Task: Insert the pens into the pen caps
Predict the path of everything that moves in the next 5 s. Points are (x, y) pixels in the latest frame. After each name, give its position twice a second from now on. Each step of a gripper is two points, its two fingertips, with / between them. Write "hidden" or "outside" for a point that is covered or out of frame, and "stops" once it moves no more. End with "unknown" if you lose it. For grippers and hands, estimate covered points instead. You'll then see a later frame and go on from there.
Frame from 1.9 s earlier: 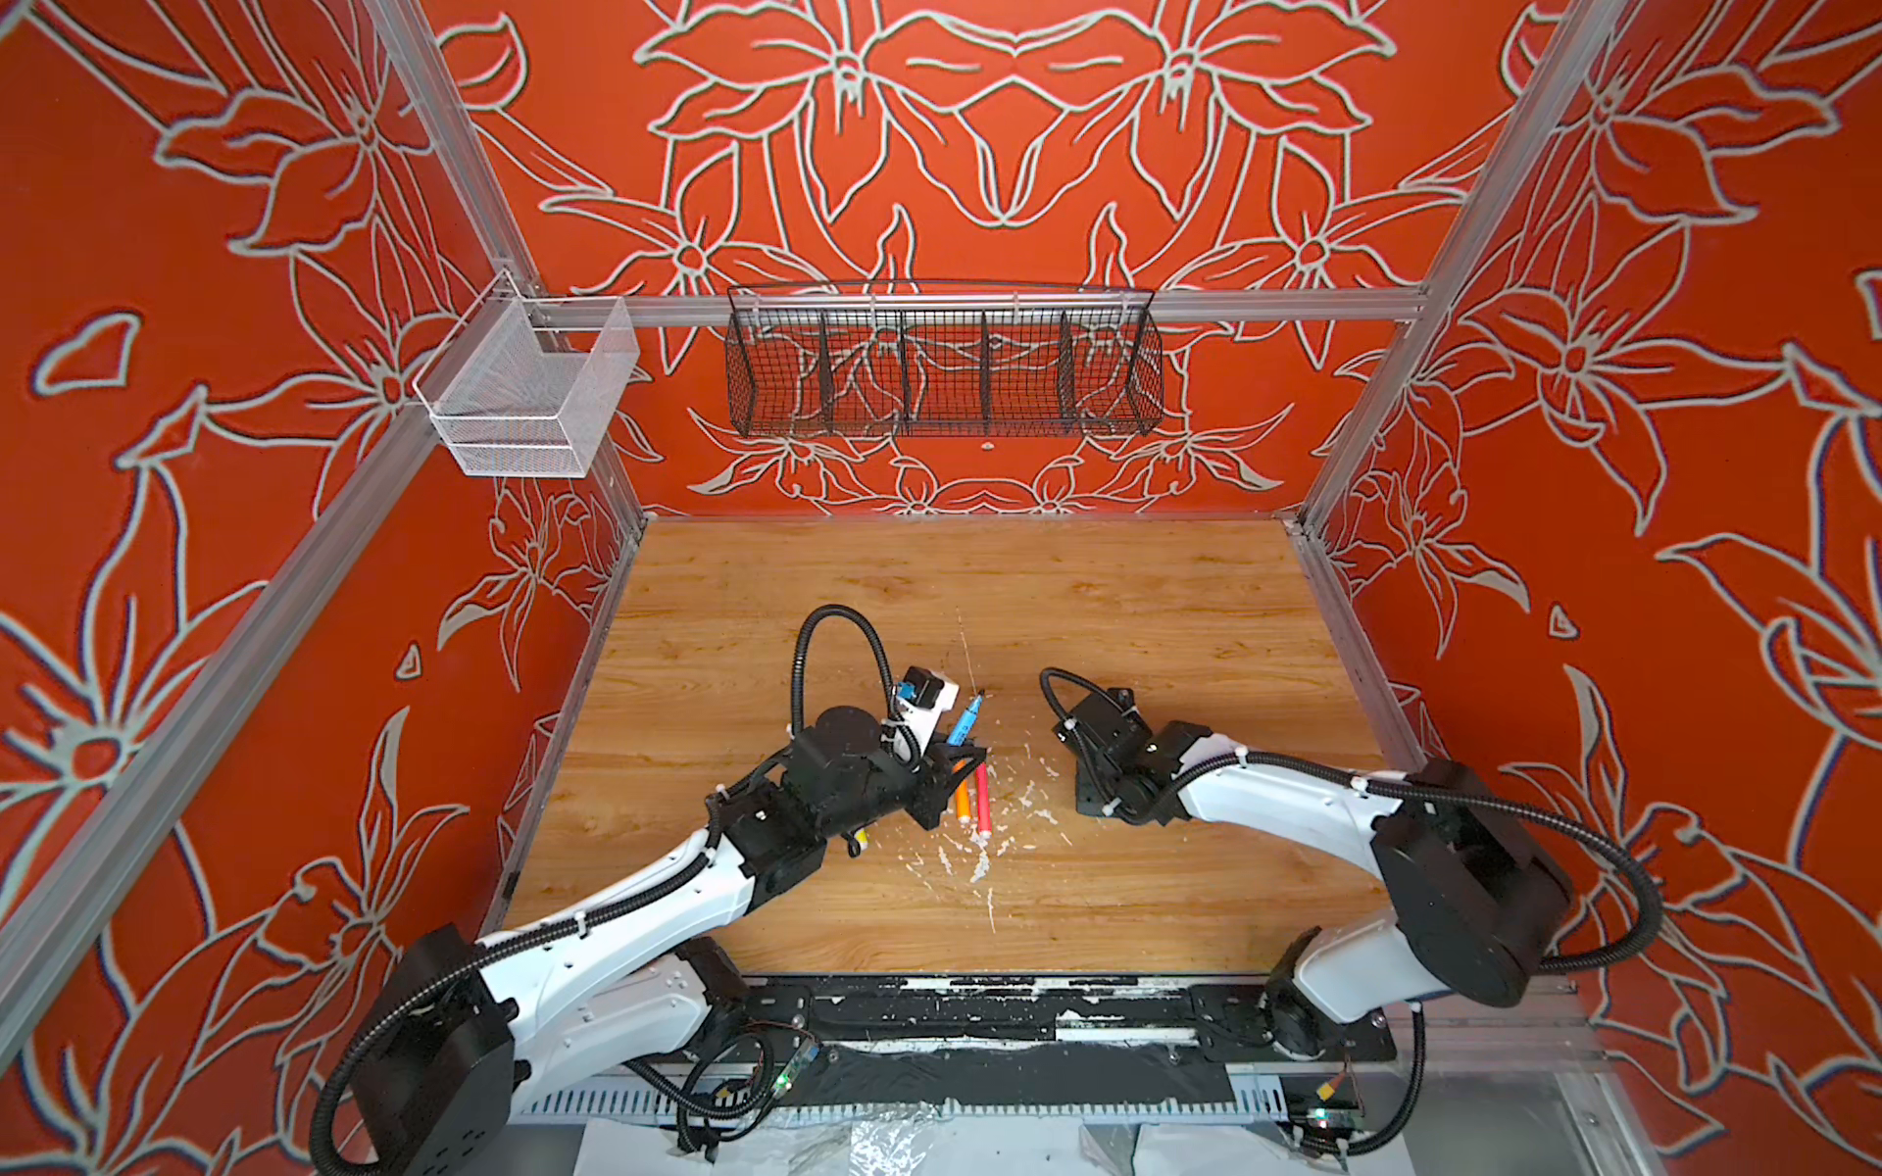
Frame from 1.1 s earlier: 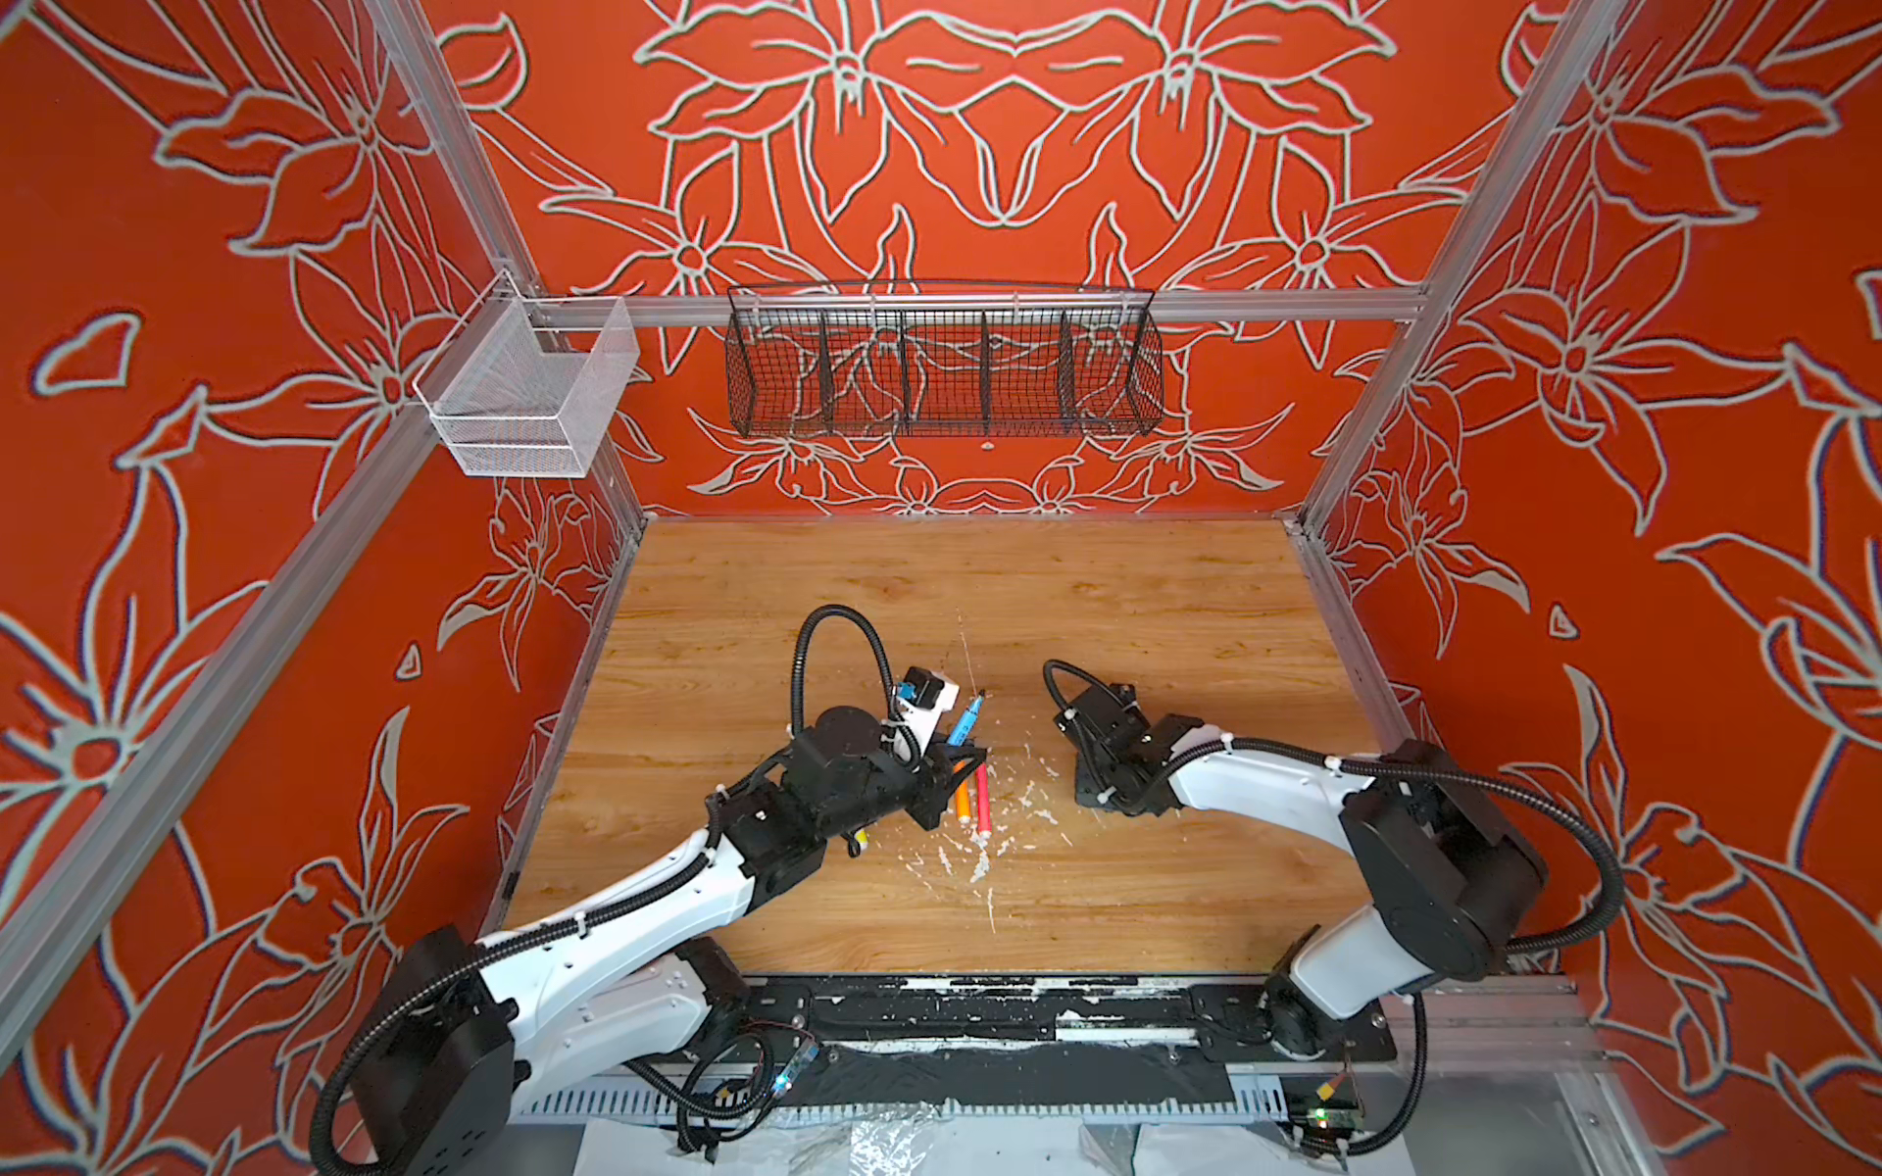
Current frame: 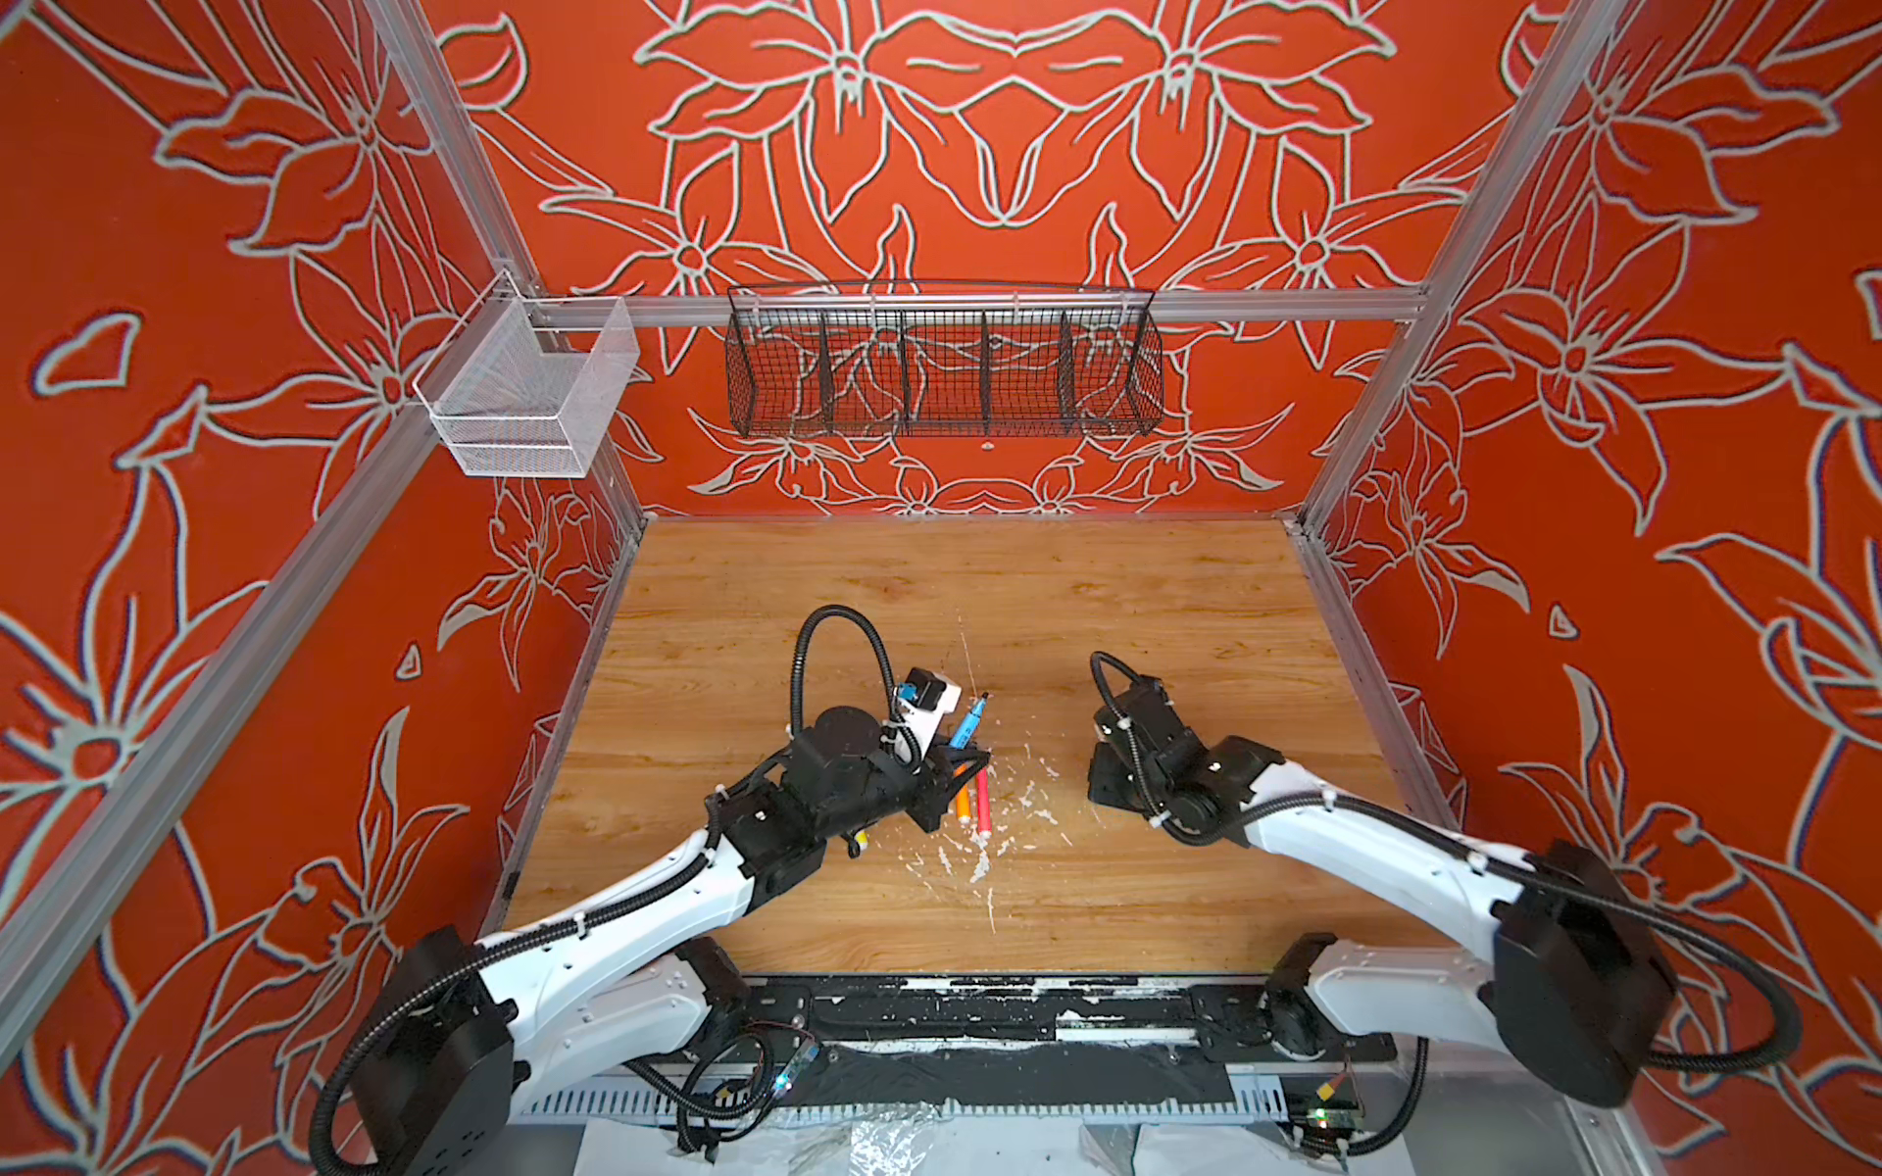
clear pen cap: hidden (1041, 703) (1012, 676) (1000, 673) (1000, 678) (1000, 684) (998, 680) (995, 673) (991, 678) (985, 689) (972, 697)
right gripper: (1091, 785)/(1106, 800) (1038, 682)/(1047, 703) (1012, 656)/(1020, 673) (1000, 653)/(1009, 670) (1000, 657)/(1009, 675) (1000, 663)/(1009, 681) (998, 658)/(1006, 676) (995, 650)/(1004, 668) (991, 654)/(1000, 672) (985, 666)/(994, 684) (970, 679)/(979, 697)

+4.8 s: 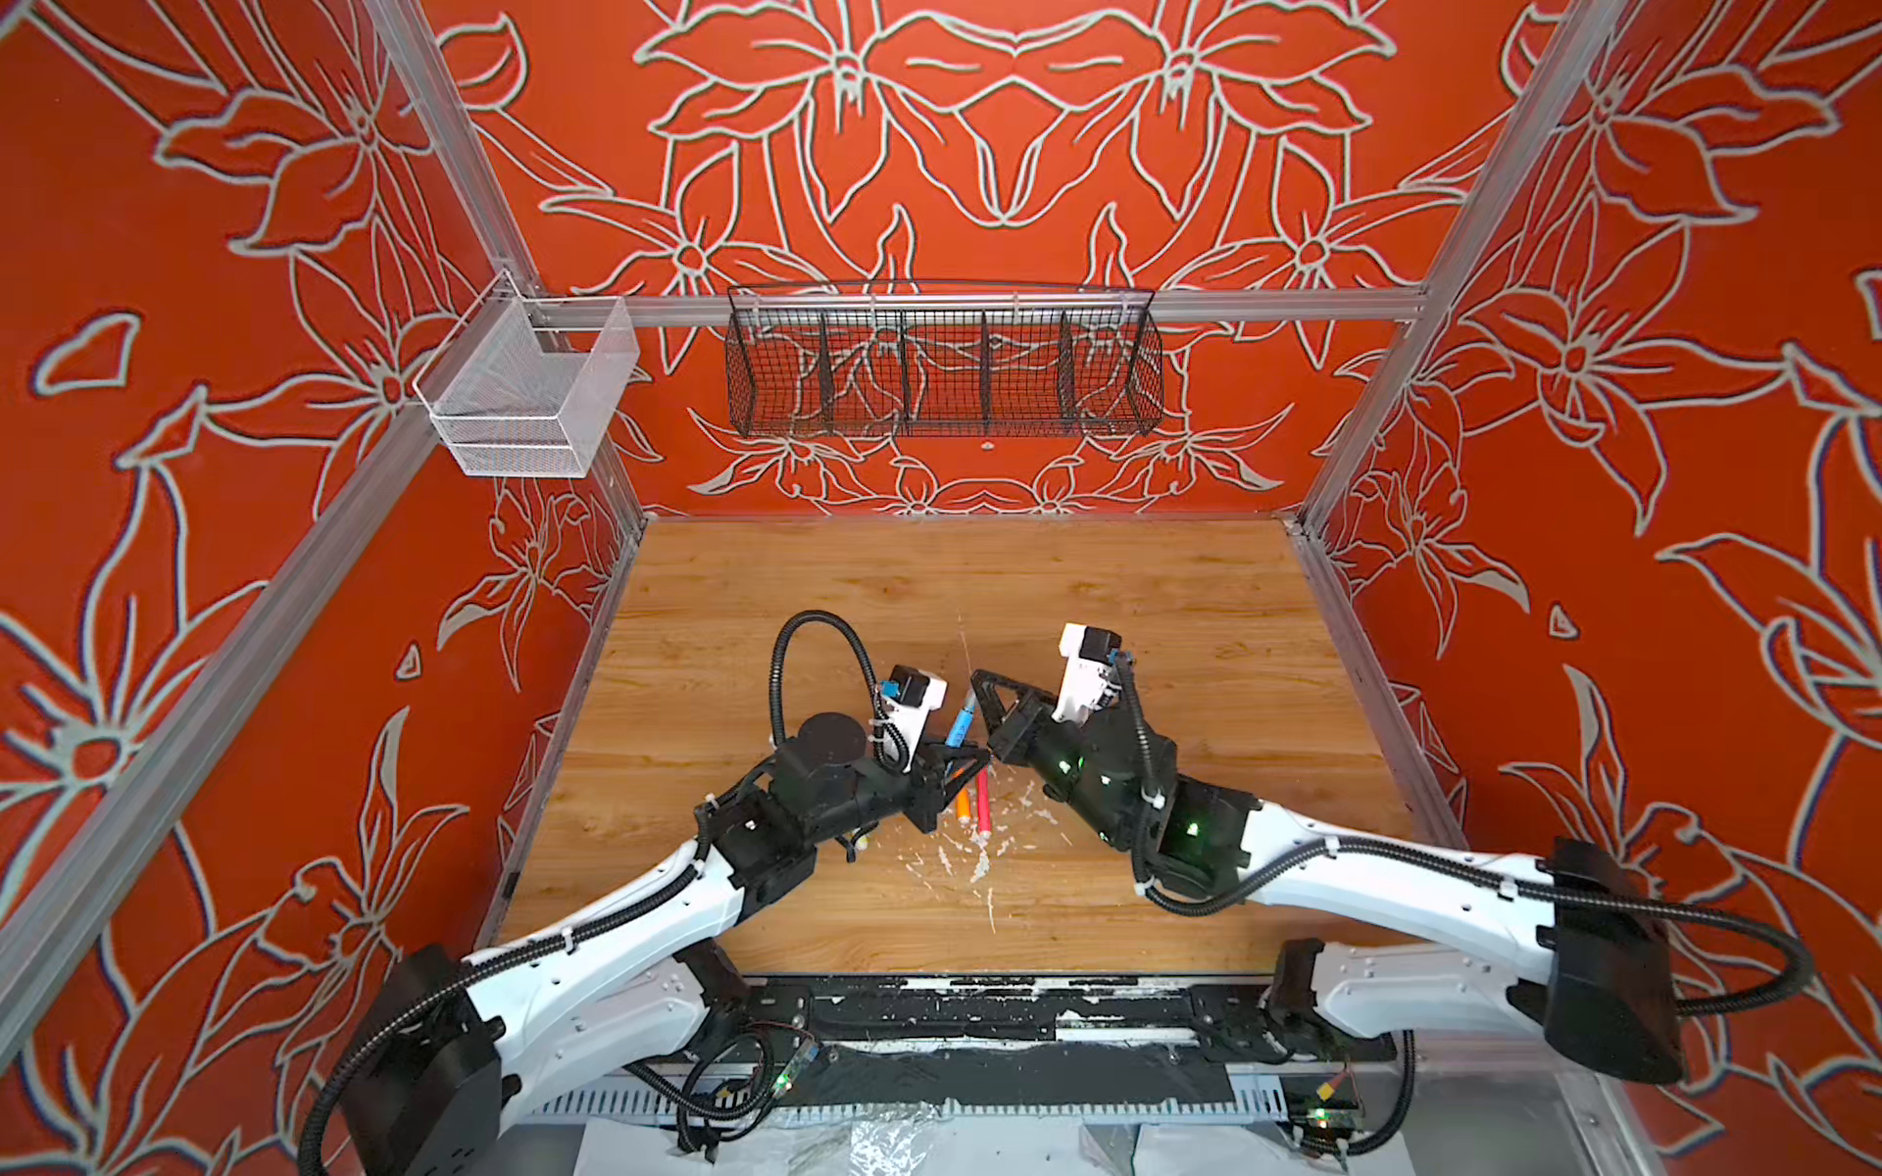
blue pen: (956, 735) (945, 751) (939, 732) (938, 729) (938, 729) (930, 721) (919, 708) (909, 697) hidden hidden hidden
clear pen cap: (976, 691) (963, 709) (956, 691) (956, 687) (956, 685) (948, 677) (937, 664) (924, 654) (889, 682) (853, 709) (820, 735)
left gripper: (947, 744)/(988, 756) (934, 762)/(975, 771) (924, 749)/(966, 758) (924, 747)/(967, 754) (926, 747)/(969, 753) (918, 737)/(958, 744) (906, 722)/(940, 730) (892, 710)/(922, 719) (870, 730)/(899, 739) (847, 751)/(877, 760) (830, 770)/(860, 779)
right gripper: (973, 673)/(982, 691) (963, 691)/(972, 709) (990, 727)/(965, 745) (973, 705)/(962, 731) (949, 675)/(960, 710) (936, 655)/(950, 695) (928, 642)/(936, 684) (926, 631)/(929, 675) (1007, 664)/(1012, 699) (1089, 696)/(1095, 724) (1166, 726)/(1175, 747)

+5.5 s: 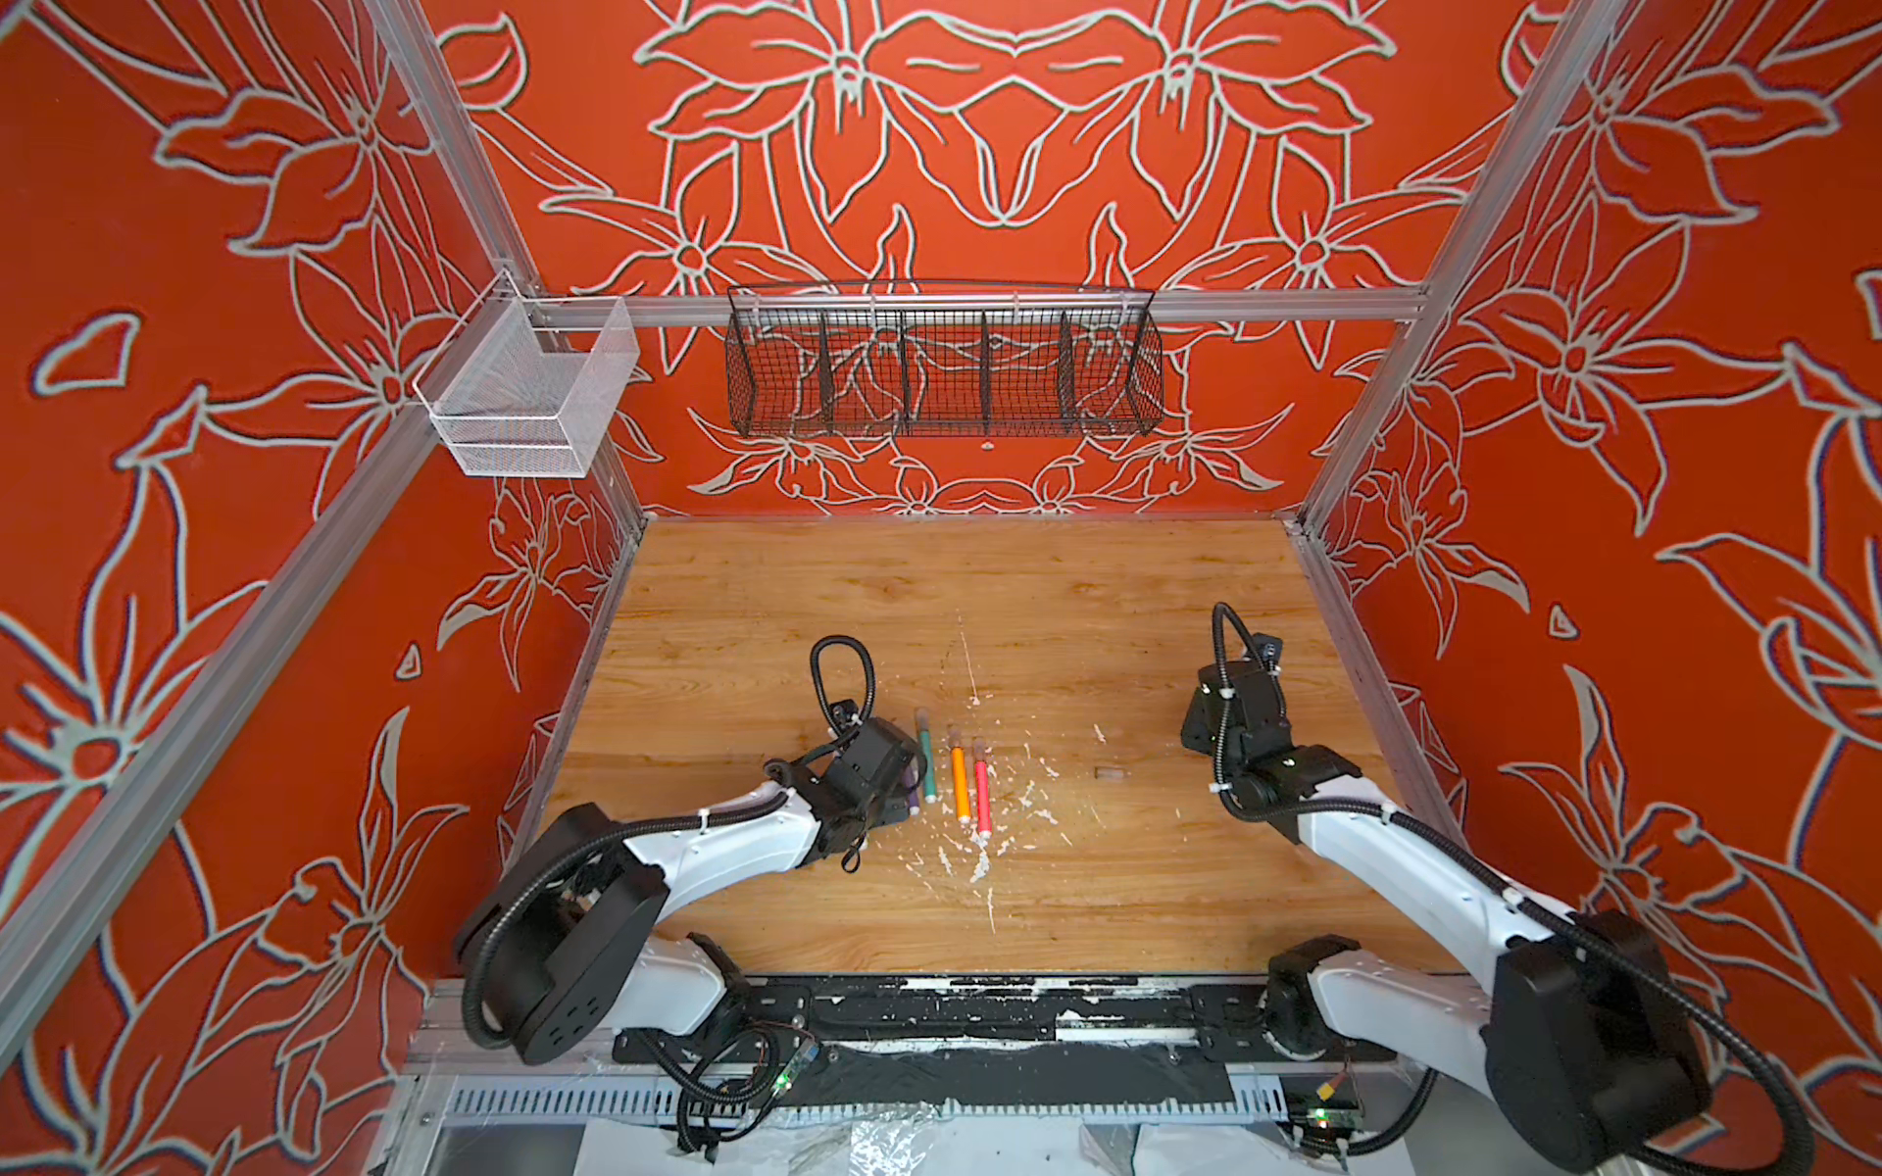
yellow pen: hidden (853, 814) (853, 814) (853, 814) hidden hidden hidden hidden (929, 726) (946, 740) (950, 737)
left gripper: (888, 767)/(914, 776) (891, 779)/(920, 785) (884, 768)/(919, 767) (871, 773)/(909, 769) (852, 800)/(888, 804) (855, 808)/(886, 814) (873, 790)/(902, 796) (892, 764)/(920, 769) (911, 737)/(937, 743) (929, 737)/(955, 750) (932, 733)/(961, 746)
right gripper: (1188, 729)/(1200, 747) (1185, 732)/(1200, 750) (1185, 732)/(1200, 750) (1185, 733)/(1200, 750) (1185, 734)/(1200, 752) (1185, 735)/(1200, 753) (1141, 727)/(1154, 745) (1067, 715)/(1079, 732) (994, 702)/(1003, 720) (949, 697)/(960, 724) (943, 694)/(955, 724)

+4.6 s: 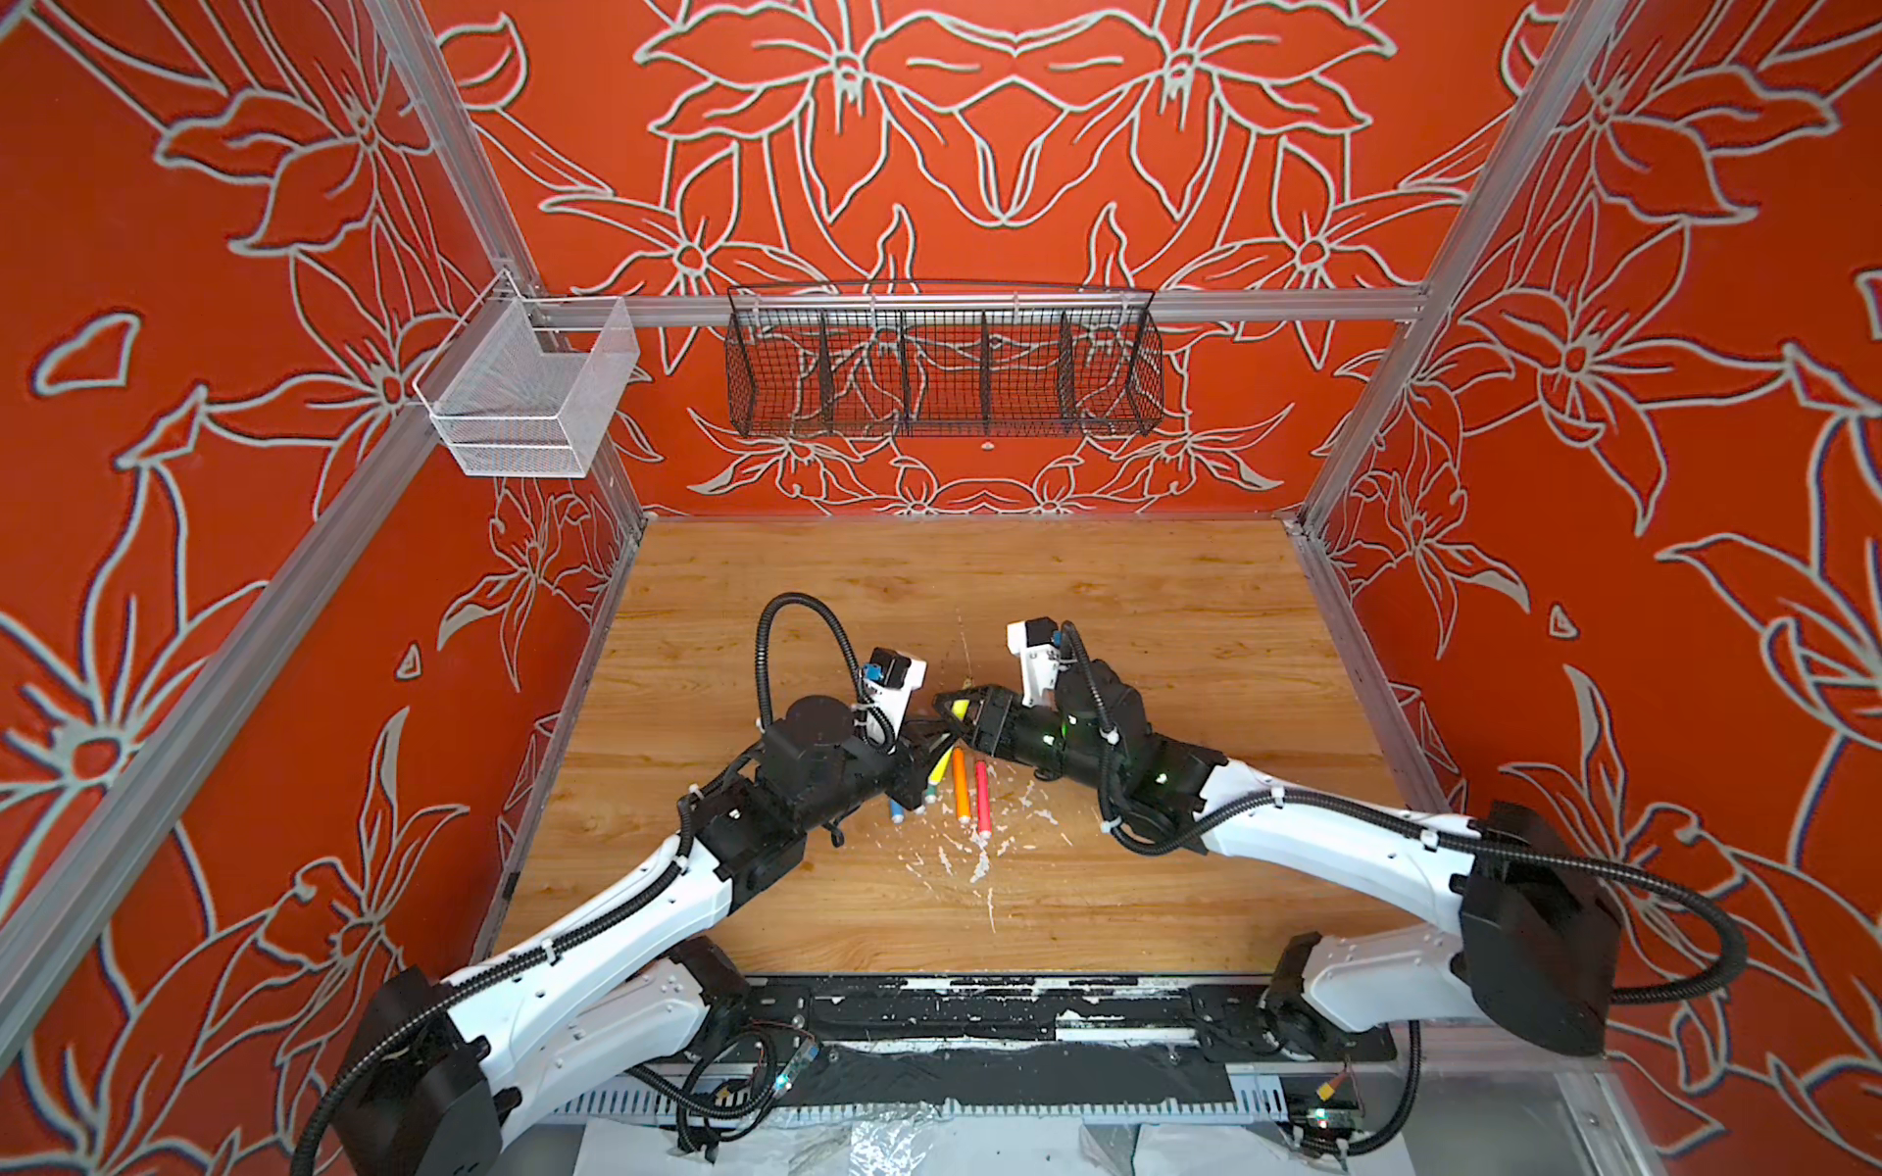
yellow pen: (950, 744) (950, 735) (945, 730) (933, 722) (919, 710) (905, 699) (900, 694) (900, 694) (900, 694) (903, 697) (929, 720)
left gripper: (932, 738)/(959, 753) (932, 732)/(962, 744) (930, 732)/(960, 746) (921, 727)/(952, 739) (907, 720)/(941, 726) (894, 712)/(931, 714) (888, 709)/(926, 709) (888, 709)/(926, 709) (888, 709)/(926, 709) (891, 711)/(932, 709) (917, 729)/(962, 735)
right gripper: (941, 697)/(953, 726) (944, 694)/(956, 723) (939, 694)/(953, 723) (965, 713)/(980, 739) (1014, 744)/(1031, 766) (1063, 775)/(1082, 792) (1078, 782)/(1099, 797) (1071, 773)/(1094, 786) (1064, 764)/(1088, 776) (1070, 773)/(1088, 782) (1029, 667)/(1038, 685)

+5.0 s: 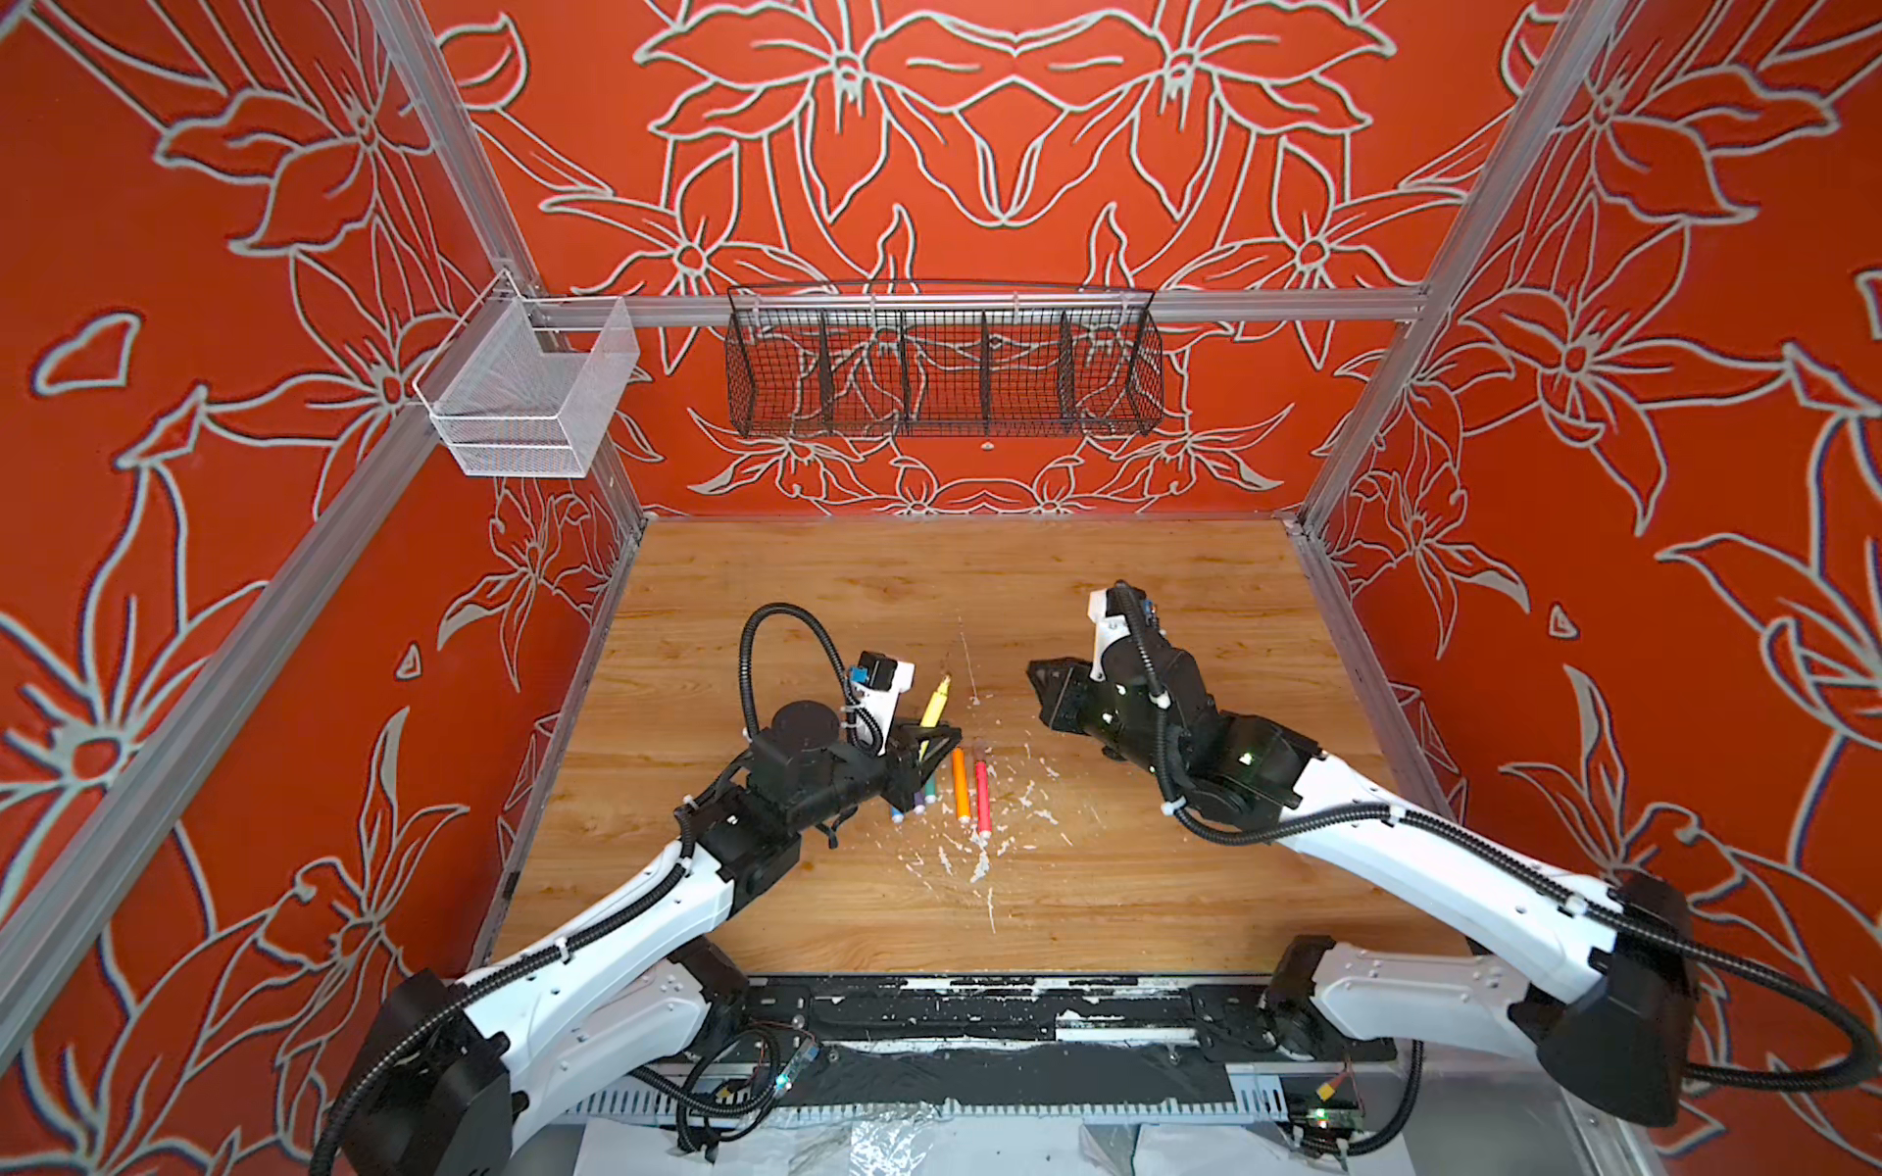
left gripper: (917, 729)/(962, 735) (919, 731)/(963, 735) (919, 731)/(963, 734) (914, 726)/(959, 729) (916, 719)/(959, 723) (919, 702)/(956, 708) (912, 704)/(950, 709) (911, 718)/(960, 721) (910, 708)/(955, 712) (909, 698)/(949, 703) (902, 695)/(940, 702)
right gripper: (1029, 667)/(1038, 685) (982, 651)/(991, 670) (942, 639)/(951, 659) (935, 646)/(944, 663) (935, 648)/(946, 666) (949, 640)/(950, 660) (971, 674)/(940, 691) (981, 637)/(950, 655) (959, 619)/(950, 654) (938, 601)/(950, 653) (924, 600)/(947, 655)

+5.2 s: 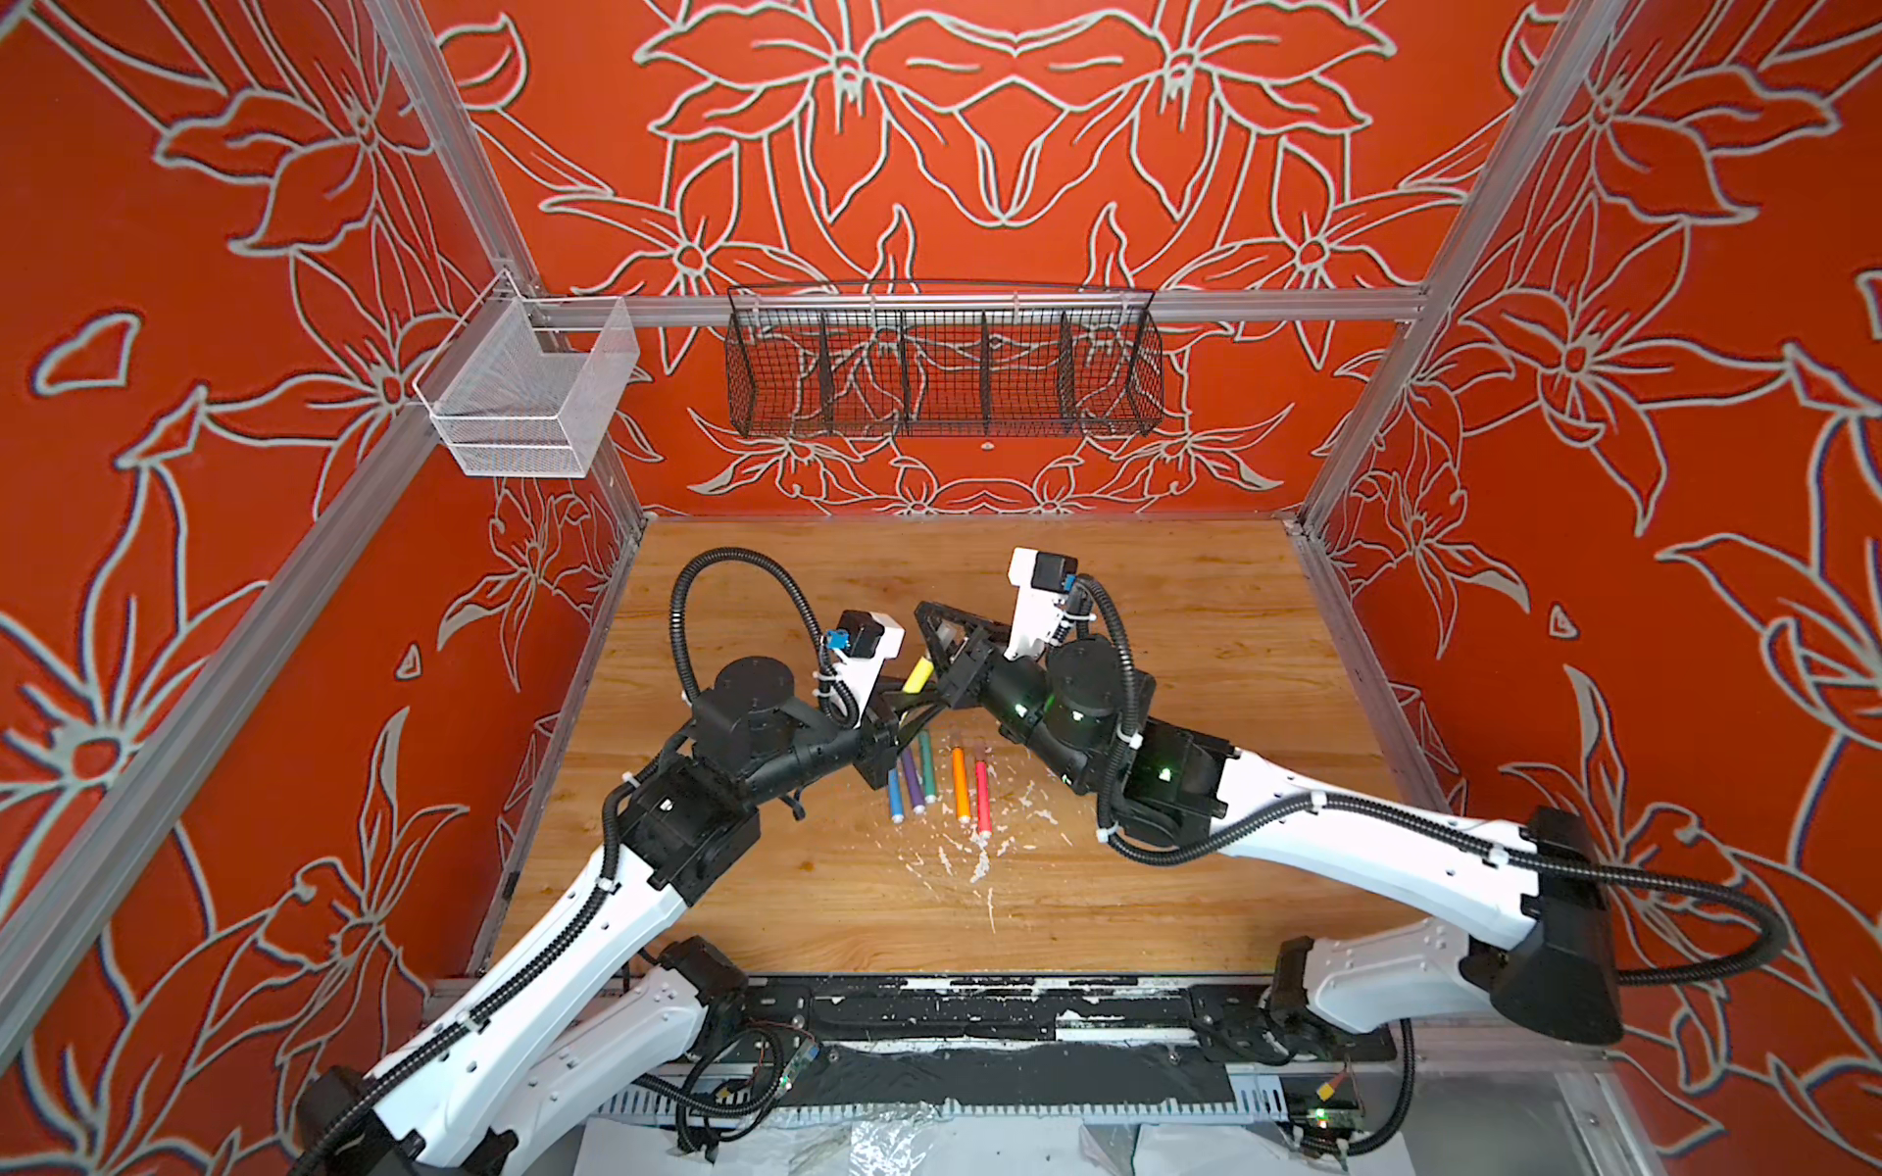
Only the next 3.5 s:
yellow pen: (912, 685) (887, 700) (809, 691) hidden hidden hidden (862, 806) (862, 806)
clear pen cap: (938, 641) (916, 648) (815, 640) (775, 704) hidden hidden hidden (856, 761)
left gripper: (894, 697)/(932, 706) (872, 702)/(910, 713) (797, 698)/(835, 693) (772, 737)/(803, 733) (819, 764)/(849, 764) (853, 779)/(885, 780) (818, 770)/(857, 772) (753, 747)/(800, 753)
right gripper: (920, 606)/(941, 659) (894, 618)/(919, 668) (1025, 613)/(1039, 670) (1117, 647)/(1113, 699) (1164, 674)/(1160, 719) (1196, 693)/(1195, 734) stops

